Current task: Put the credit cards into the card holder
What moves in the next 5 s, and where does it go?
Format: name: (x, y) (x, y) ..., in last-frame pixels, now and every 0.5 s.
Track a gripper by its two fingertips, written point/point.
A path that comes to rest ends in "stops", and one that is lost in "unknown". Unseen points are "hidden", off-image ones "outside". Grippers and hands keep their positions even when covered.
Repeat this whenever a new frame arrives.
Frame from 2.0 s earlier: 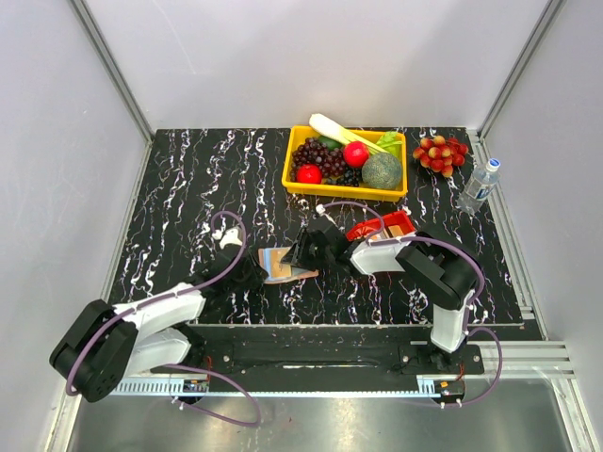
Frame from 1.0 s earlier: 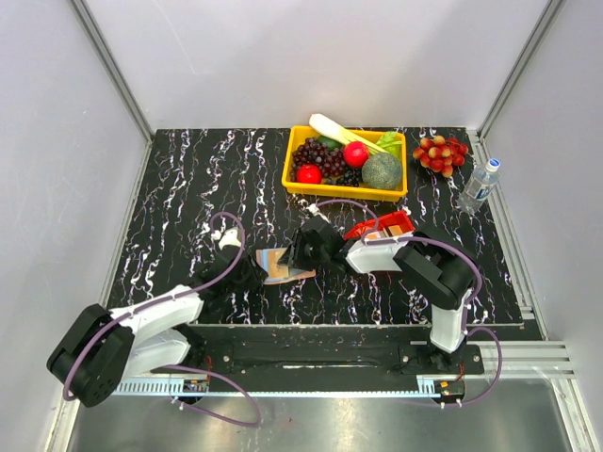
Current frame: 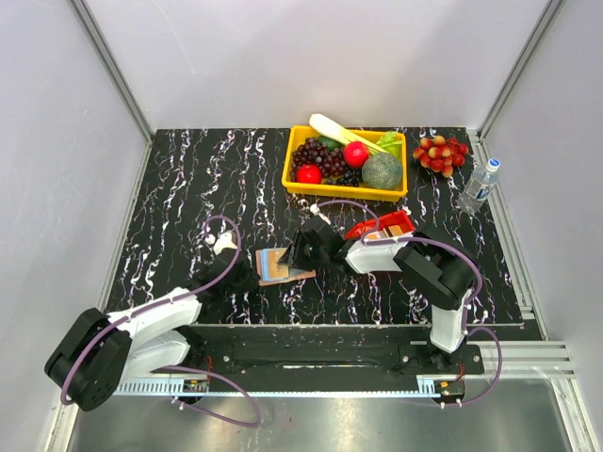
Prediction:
robot's left gripper: (258, 277)/(258, 277) (260, 275)/(260, 275) (260, 275)/(260, 275) (260, 275)/(260, 275) (263, 270)/(263, 270) (263, 269)/(265, 269) (259, 248)/(285, 245) (287, 226)/(314, 225) (289, 229)/(316, 228) (291, 233)/(318, 232) (294, 236)/(320, 236)
robot's right gripper: (280, 262)/(288, 265) (279, 263)/(287, 265) (282, 265)/(287, 265) (277, 264)/(285, 264) (290, 246)/(301, 247) (364, 220)/(380, 225) (372, 230)/(389, 233) (363, 238)/(383, 241) (359, 247)/(381, 247) (363, 245)/(381, 245) (363, 242)/(381, 242)

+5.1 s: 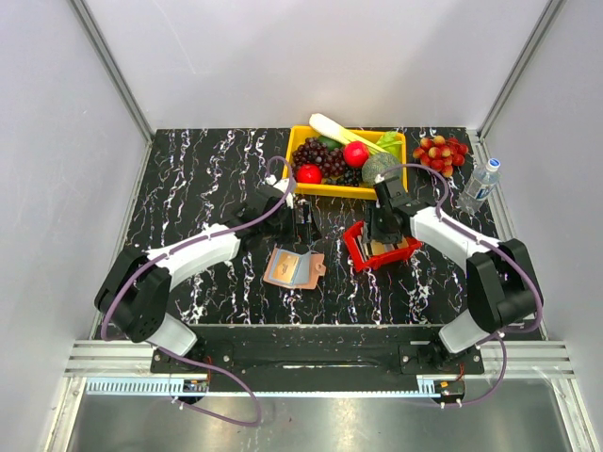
robot's right gripper: (364, 240)/(382, 241) (359, 243)/(379, 245) (369, 237)/(374, 237) (371, 238)/(379, 239) (369, 234)/(383, 236) (378, 234)/(396, 236) (380, 235)/(383, 235) (368, 230)/(370, 230) (369, 236)/(370, 237) (364, 235)/(375, 237) (357, 233)/(376, 237)

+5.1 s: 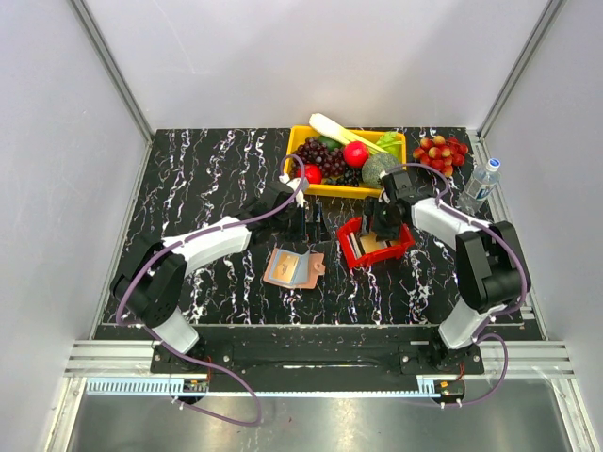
robot's right gripper: (358, 235)/(376, 238) (358, 238)/(376, 241) (358, 237)/(377, 241) (356, 239)/(377, 241) (365, 238)/(371, 239) (365, 233)/(365, 233) (363, 234)/(363, 234) (367, 227)/(367, 227) (367, 231)/(367, 231) (368, 225)/(368, 225) (363, 227)/(364, 227)

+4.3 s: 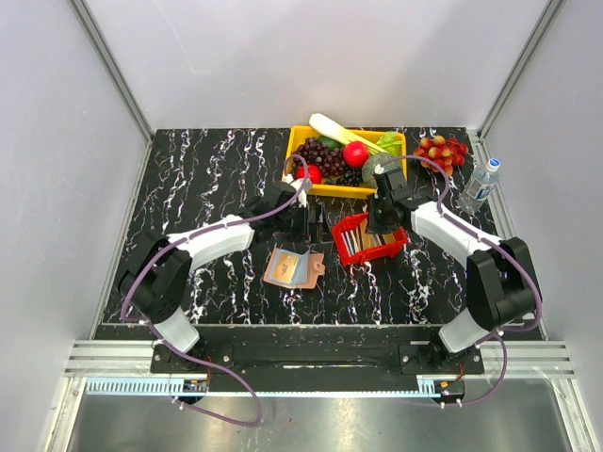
robot's right gripper: (367, 230)/(368, 230) (365, 225)/(365, 225) (368, 228)/(368, 228) (364, 224)/(364, 224) (376, 228)/(376, 228) (370, 222)/(370, 222) (373, 227)/(373, 227) (375, 219)/(375, 219) (376, 229)/(376, 229) (377, 229)/(377, 229) (372, 236)/(372, 236)

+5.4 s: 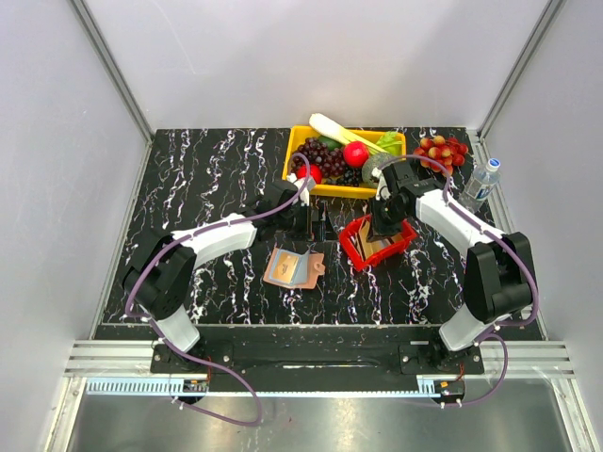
robot's right gripper: (369, 240)/(369, 240) (365, 247)/(365, 247) (361, 252)/(363, 252) (358, 259)/(362, 259) (362, 261)/(362, 261) (357, 256)/(362, 255) (358, 243)/(364, 242) (359, 240)/(362, 240) (359, 243)/(364, 242) stops

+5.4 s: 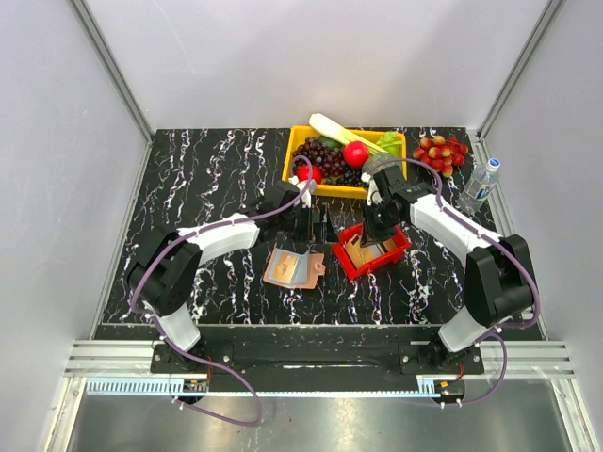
robot's right gripper: (362, 245)/(362, 245) (363, 238)/(363, 238) (360, 239)/(360, 239) (361, 241)/(361, 241) (363, 236)/(363, 236) (359, 241)/(359, 241) (357, 247)/(357, 247) (352, 251)/(352, 251) (352, 253)/(352, 253) (352, 251)/(352, 251) (356, 250)/(356, 250)

